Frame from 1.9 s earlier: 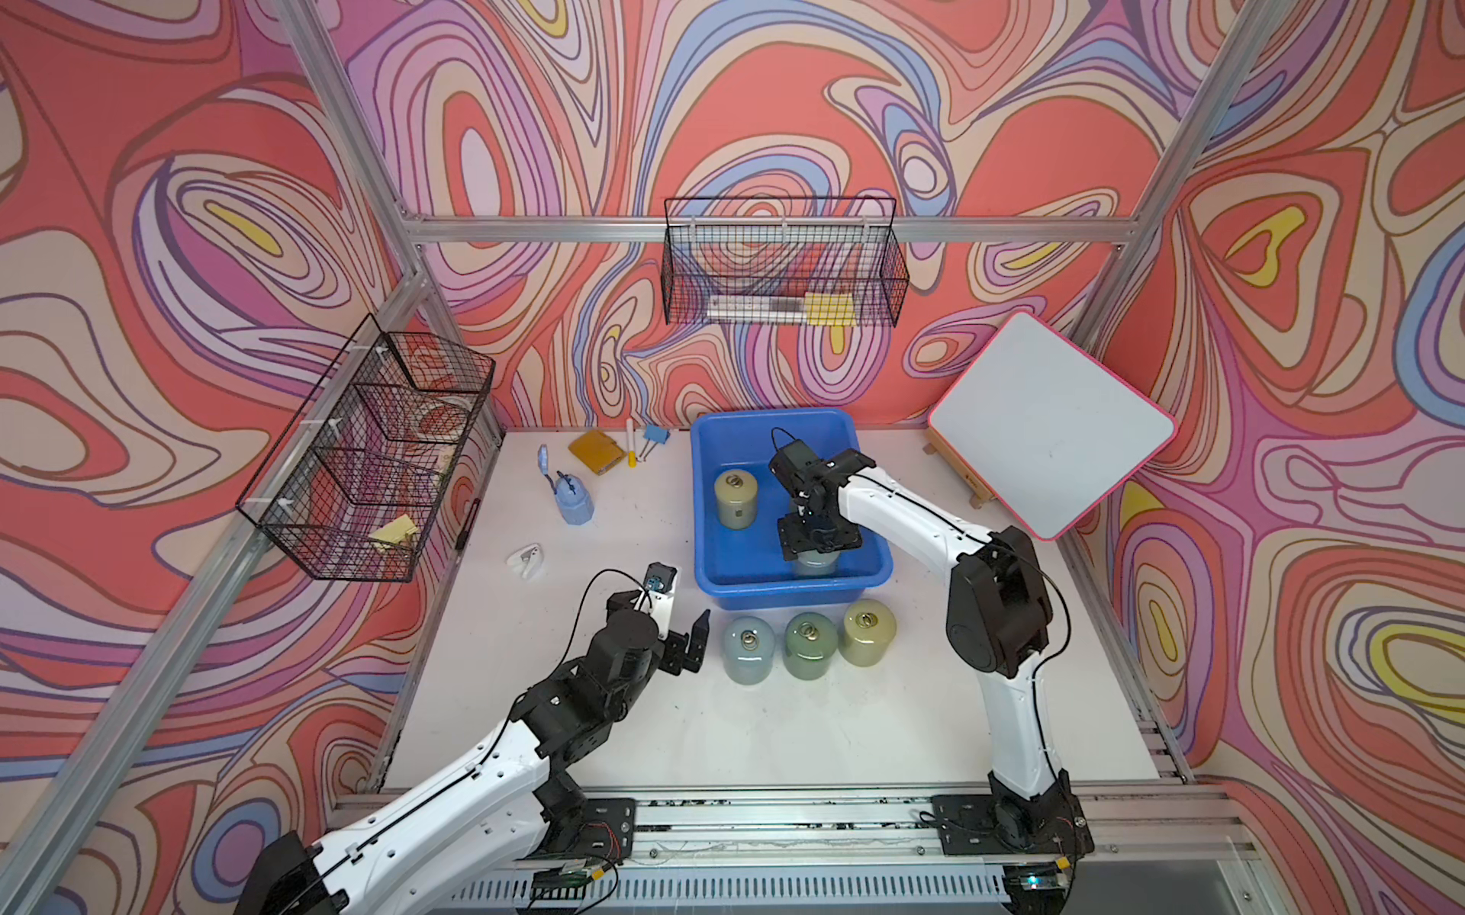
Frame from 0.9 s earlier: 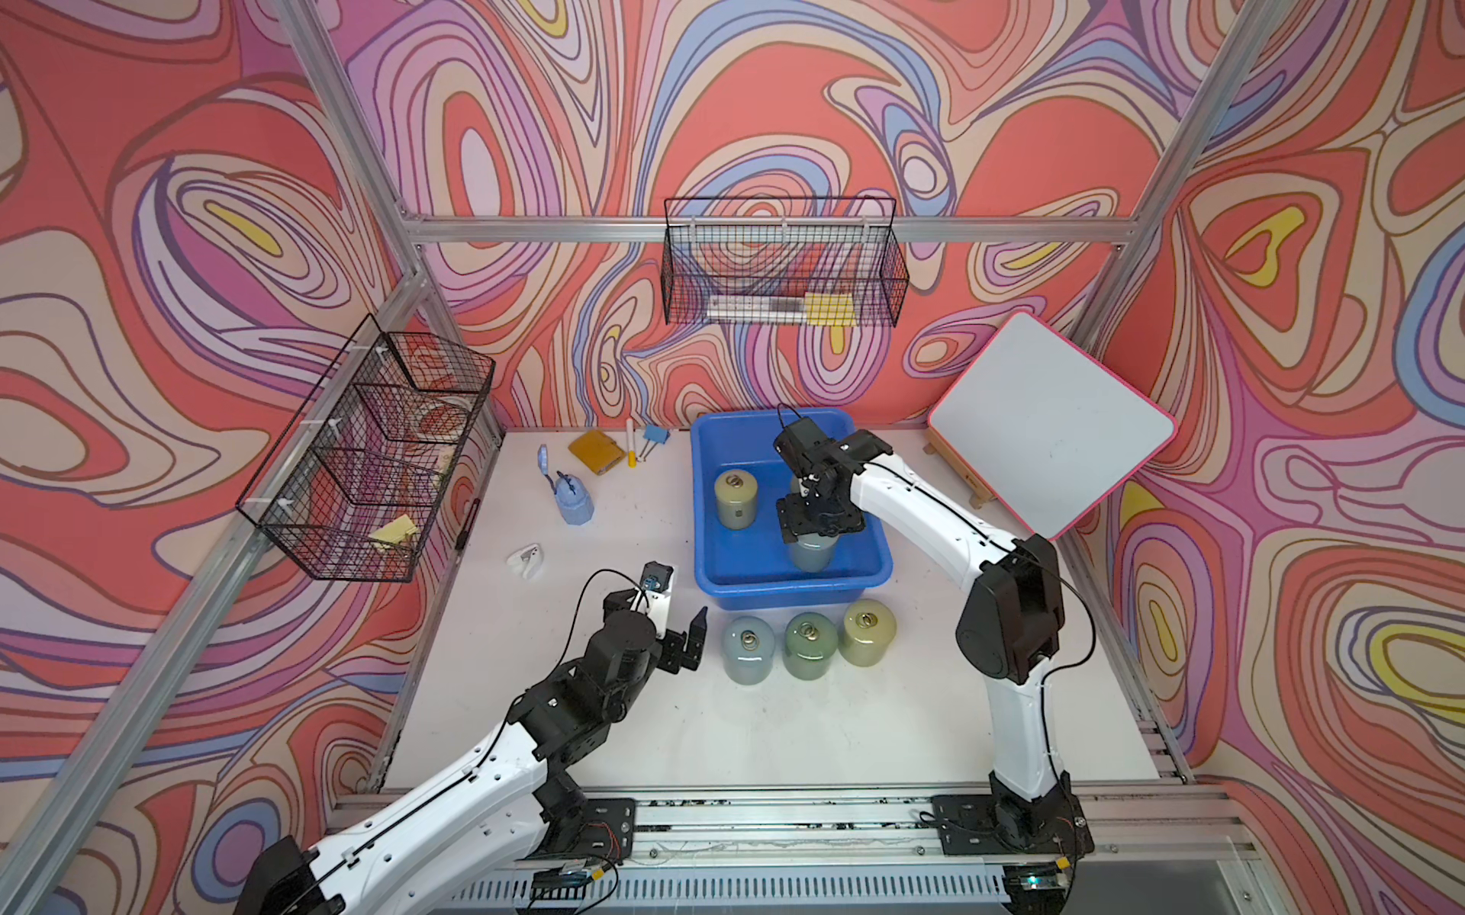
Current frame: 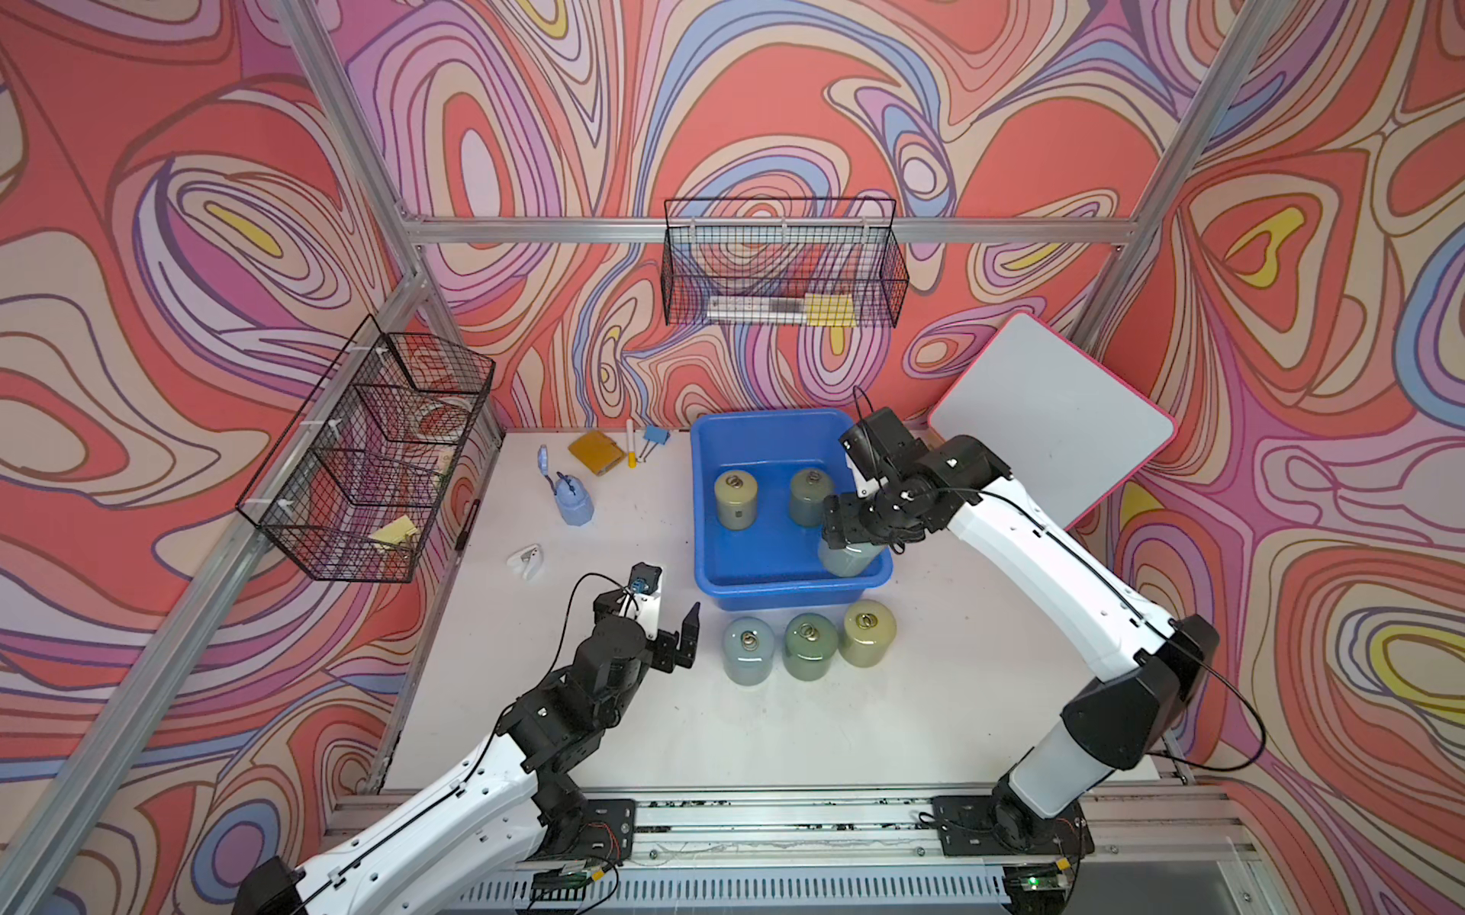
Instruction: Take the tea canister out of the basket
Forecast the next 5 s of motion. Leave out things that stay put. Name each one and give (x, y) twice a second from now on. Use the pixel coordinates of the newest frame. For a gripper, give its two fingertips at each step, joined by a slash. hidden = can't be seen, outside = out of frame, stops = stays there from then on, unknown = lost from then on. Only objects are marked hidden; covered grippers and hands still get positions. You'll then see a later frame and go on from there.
pale blue tea canister: (849, 549) (874, 622) (887, 681) (886, 718) (874, 716) stops
robot's left gripper: (637, 586)/(697, 604) (633, 587)/(694, 604) (628, 585)/(690, 601) (627, 586)/(688, 602) (626, 586)/(688, 601) (623, 585)/(686, 600) (621, 583)/(684, 596) (640, 531)/(708, 544) (702, 514)/(764, 536) (721, 493)/(777, 514) (723, 471)/(774, 491)
robot's right gripper: (828, 533)/(880, 529) (858, 615)/(913, 611) (879, 687)/(936, 685) (859, 706)/(913, 703) (850, 707)/(903, 703) (844, 711)/(906, 706) (843, 695)/(908, 689) (867, 617)/(932, 619) (884, 563)/(945, 569) (898, 545)/(959, 551) (899, 542)/(960, 549)

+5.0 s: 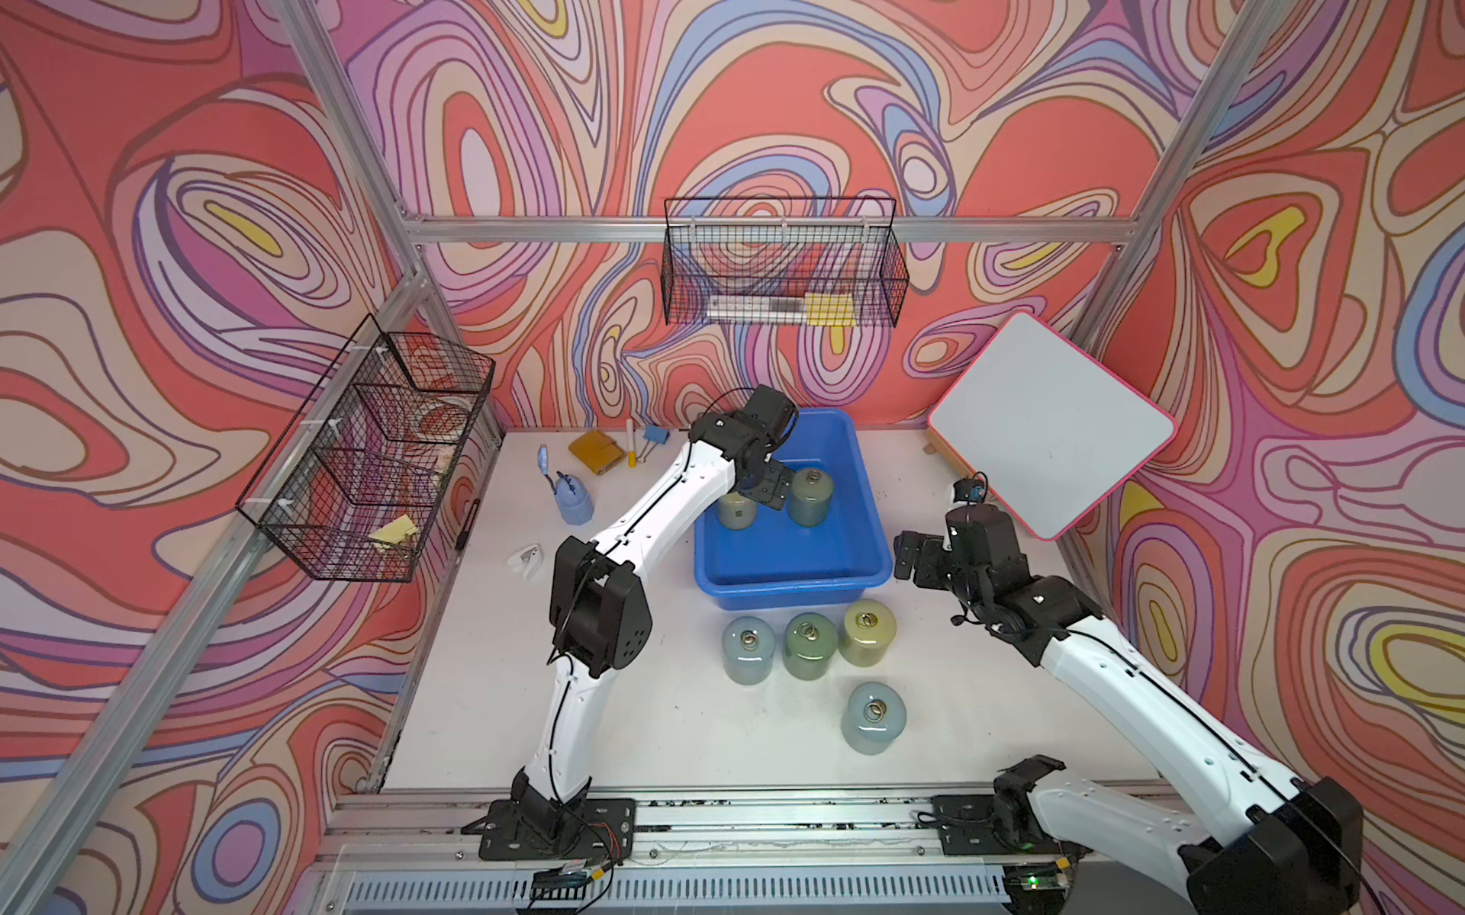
robot's left gripper: (723, 471)/(774, 491) (712, 478)/(761, 494) (717, 479)/(765, 493) (731, 486)/(776, 497) (732, 493)/(779, 504) (736, 494)/(773, 504) (735, 496)/(775, 505) (735, 454)/(780, 465) (715, 504)/(763, 520) (686, 575)/(737, 594) (663, 654)/(715, 671)

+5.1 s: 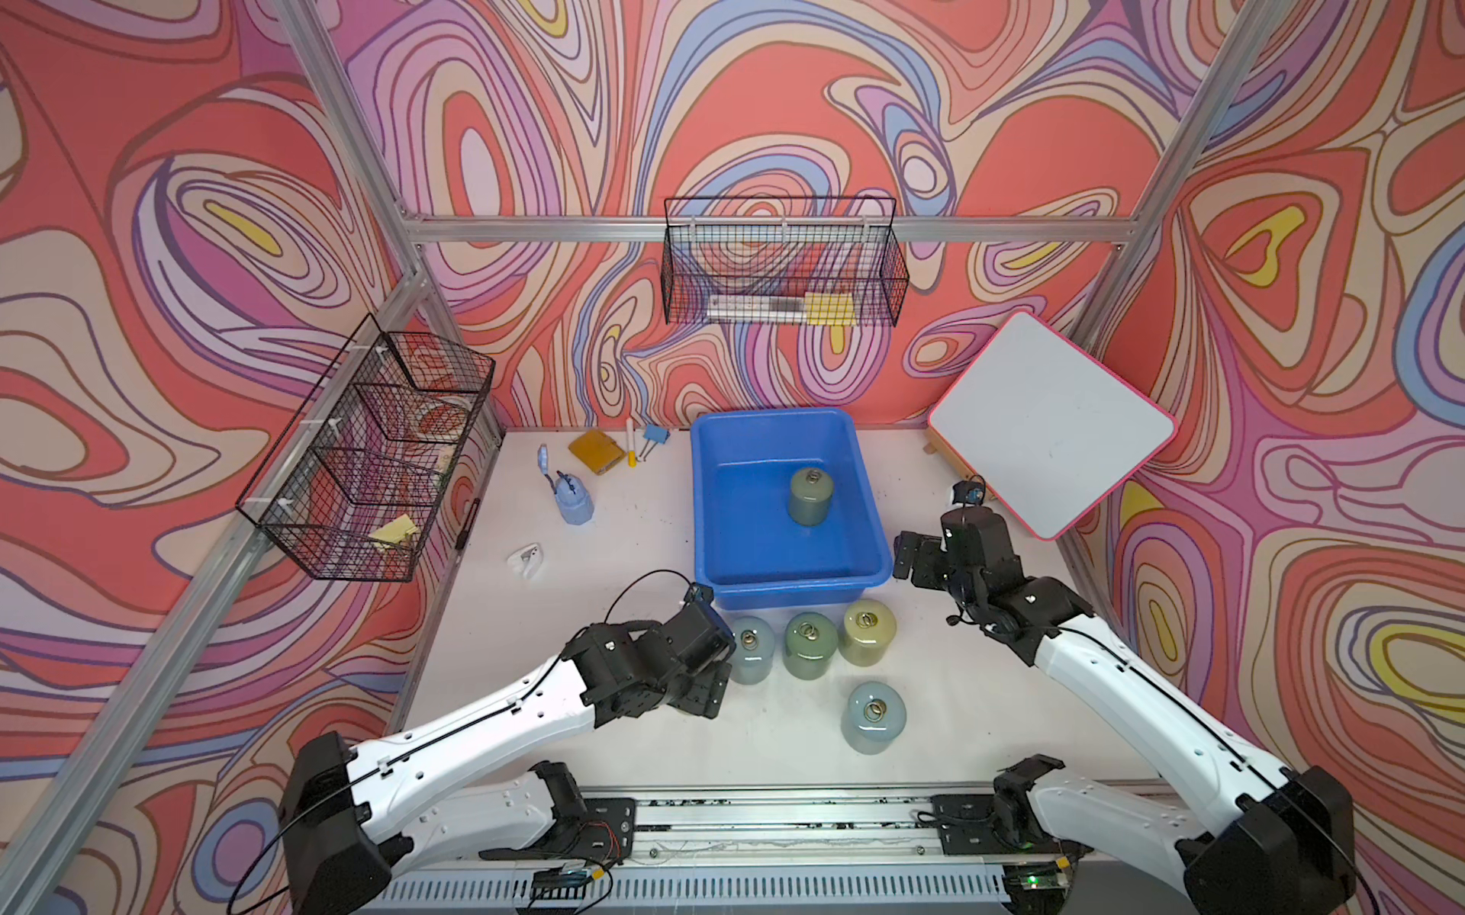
robot's left gripper: (668, 665)/(719, 683) (702, 693)/(751, 711) (707, 703)/(757, 720) (703, 697)/(763, 716) (682, 666)/(745, 682) (635, 610)/(697, 614) (629, 599)/(689, 605) stops
robot's right gripper: (899, 542)/(960, 551) (899, 542)/(960, 551) (889, 533)/(948, 541) (869, 523)/(927, 528) (828, 521)/(882, 522) (793, 508)/(847, 505) (790, 496)/(840, 496) stops

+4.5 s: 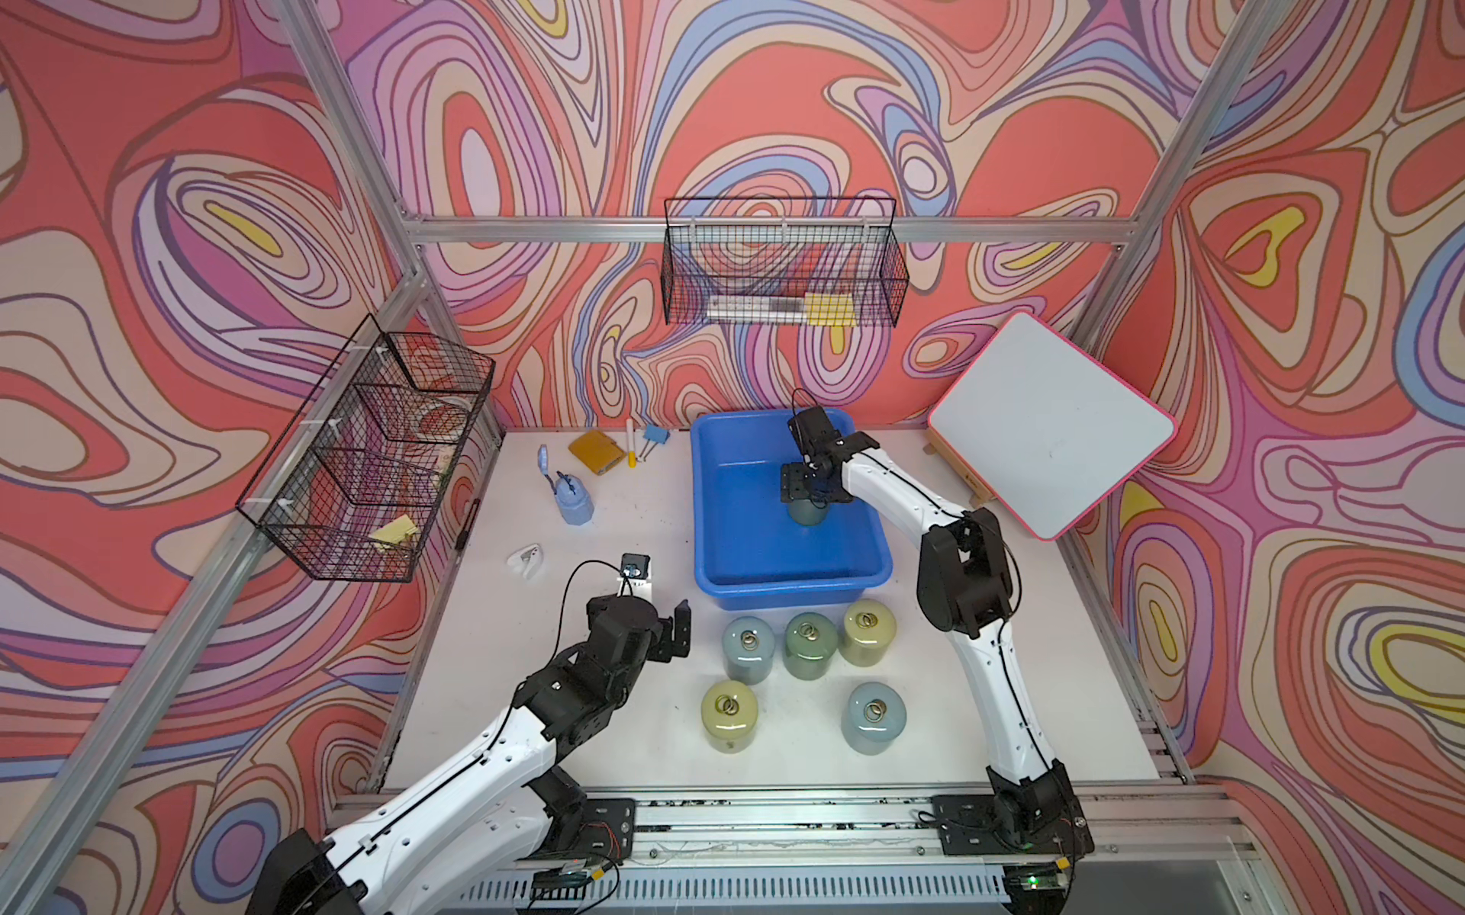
green tea canister: (808, 496) (806, 498) (805, 500) (808, 513) (829, 572) (824, 654) (802, 700) (796, 720) (796, 729) stops
robot's right gripper: (788, 490)/(829, 491) (789, 492)/(830, 491) (786, 481)/(831, 478) (786, 499)/(833, 493) (804, 562)/(856, 553) (799, 647)/(852, 632) (770, 694)/(822, 676) (771, 711)/(823, 696) (771, 726)/(822, 711) stops

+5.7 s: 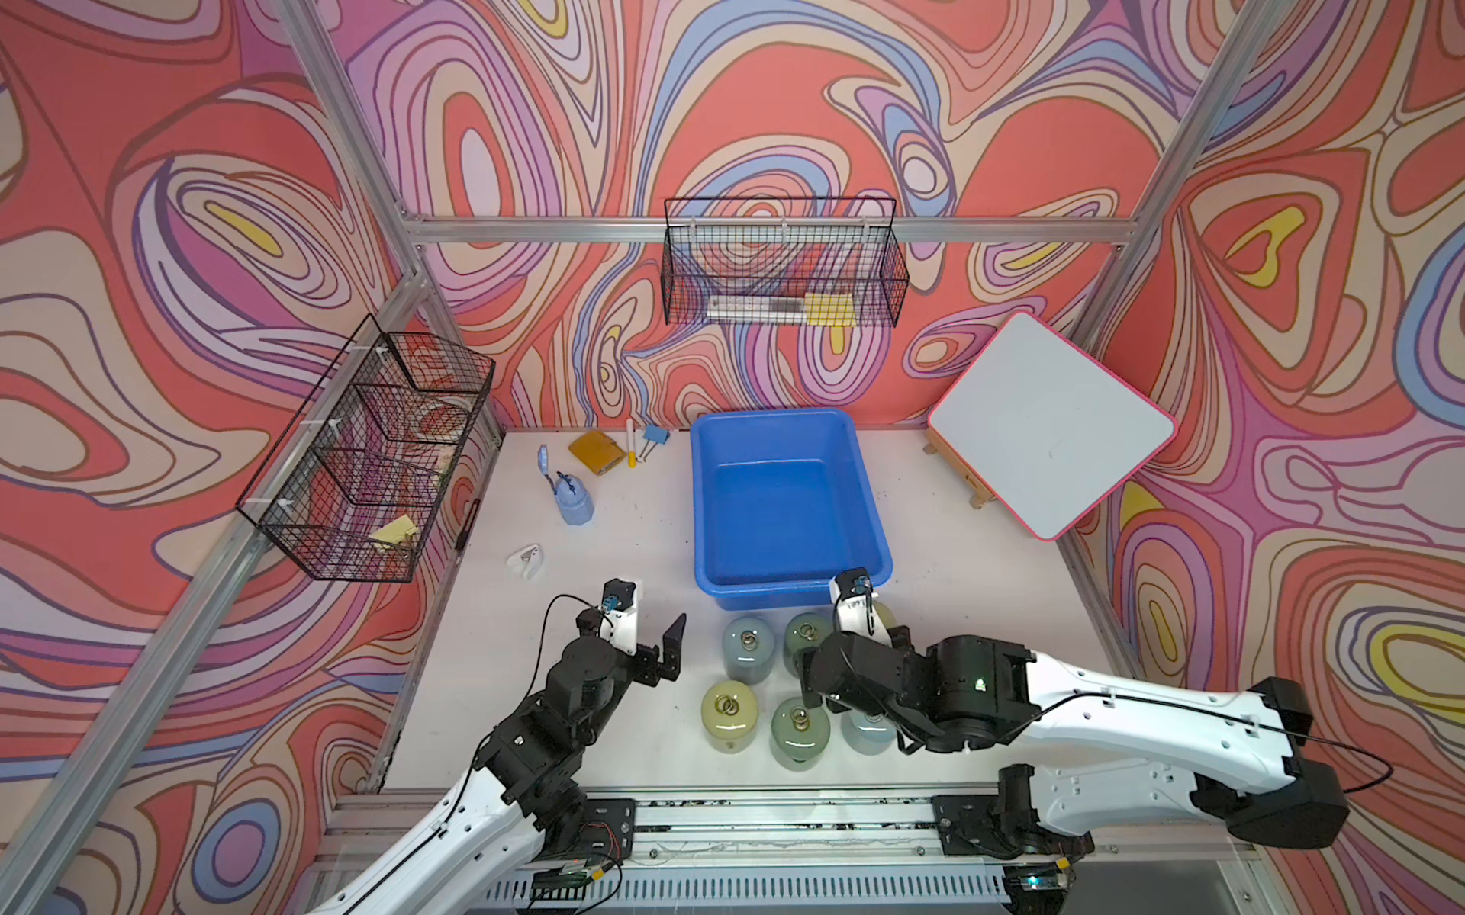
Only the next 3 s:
robot's left gripper: (625, 600)/(683, 617) (611, 571)/(674, 584) (548, 549)/(612, 541) (556, 551)/(615, 549) (570, 562)/(625, 563) stops
robot's right gripper: (799, 655)/(866, 640) (874, 547)/(936, 552) (951, 517)/(1005, 540) (944, 515)/(997, 534) (942, 512)/(995, 527) (935, 521)/(988, 532) (934, 532)/(987, 541)

